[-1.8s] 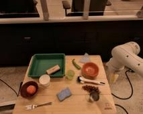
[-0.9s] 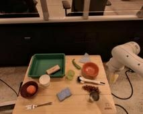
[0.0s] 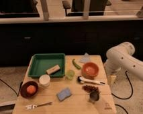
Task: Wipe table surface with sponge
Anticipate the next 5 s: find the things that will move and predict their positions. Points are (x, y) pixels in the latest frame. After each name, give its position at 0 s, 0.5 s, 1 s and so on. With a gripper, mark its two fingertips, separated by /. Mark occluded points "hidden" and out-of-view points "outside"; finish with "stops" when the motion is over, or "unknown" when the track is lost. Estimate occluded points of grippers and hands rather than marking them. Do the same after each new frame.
robot's right gripper: (109, 85)/(104, 68) (108, 86)/(102, 70) (106, 88)/(99, 71) (102, 91)/(94, 74) (99, 94)/(89, 78) (94, 96)/(84, 81) (89, 97)/(79, 83) (85, 98)/(74, 85) (82, 98)/(71, 86) (80, 98)/(69, 87) (79, 98)/(68, 87)

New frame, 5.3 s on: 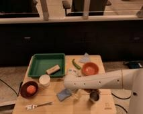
blue sponge: (64, 94) (64, 94) (64, 94) (64, 94) (64, 94) (64, 94) (64, 94) (64, 95) (65, 96) (67, 95) (67, 94)
robot's right gripper: (79, 98)/(67, 87) (78, 98)/(67, 88) (78, 98)/(67, 88) (78, 98)/(67, 87) (75, 98)/(64, 88) (73, 100)/(62, 89) (71, 101)/(60, 91) (67, 98)/(63, 94) (66, 96)/(65, 95) (67, 95)/(67, 94) (68, 91)/(68, 90)

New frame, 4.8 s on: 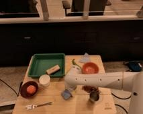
blue sponge: (68, 93) (65, 95) (62, 97) (64, 94) (67, 91) (62, 91) (64, 98) (67, 94) (64, 91) (61, 96) (62, 99)
robot's right gripper: (69, 93)/(68, 92) (64, 90)/(63, 89) (61, 95)/(60, 95) (69, 97)/(68, 96) (69, 91)/(68, 90) (61, 90)/(60, 90) (62, 98)/(61, 97) (68, 95)/(67, 94) (64, 90)/(64, 89) (59, 96)/(58, 96) (65, 98)/(64, 97)

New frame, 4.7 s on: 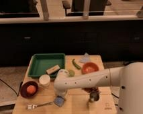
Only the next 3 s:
blue sponge: (61, 100) (63, 98) (66, 96) (68, 95) stops
robot's right gripper: (60, 99)/(59, 98) (67, 95)/(66, 94) stops

